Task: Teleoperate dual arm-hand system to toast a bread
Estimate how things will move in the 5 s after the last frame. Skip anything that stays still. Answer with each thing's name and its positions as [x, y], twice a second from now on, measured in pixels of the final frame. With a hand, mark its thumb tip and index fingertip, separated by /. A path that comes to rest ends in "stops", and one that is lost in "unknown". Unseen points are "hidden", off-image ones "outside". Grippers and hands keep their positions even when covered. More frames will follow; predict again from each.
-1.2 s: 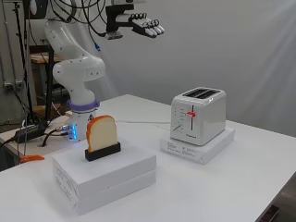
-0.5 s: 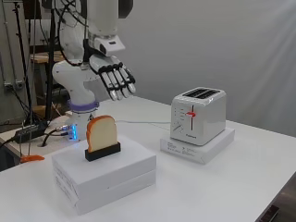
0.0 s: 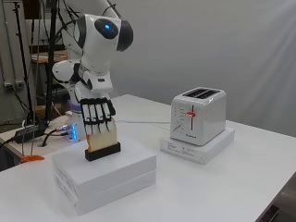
slice of toy bread: [102, 135] [142, 115] [182, 95] [212, 79] [206, 82] [207, 86] [203, 84] [207, 89] [208, 93] stops
five-fingered robot hand: [106, 126]/[111, 130] [142, 105]/[150, 107] [178, 85]/[189, 84] [205, 68]/[218, 67] [200, 71]/[211, 73] [204, 75]/[215, 78] [202, 71]/[215, 76] [208, 76]/[220, 80] [217, 71]/[230, 73] [204, 84]/[217, 89] [193, 102]/[207, 110]

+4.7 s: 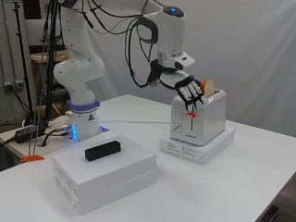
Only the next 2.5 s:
slice of toy bread: [207, 94] [207, 94] [207, 95] [208, 101] [209, 105] [209, 105]
red toaster lever: [191, 115] hidden hidden hidden [198, 128] [198, 128]
five-fingered robot hand: [193, 95]/[206, 103] [193, 107]/[208, 116] [193, 121]/[209, 129] [192, 136]/[207, 146] [190, 105]/[205, 107] [187, 43]/[203, 34]

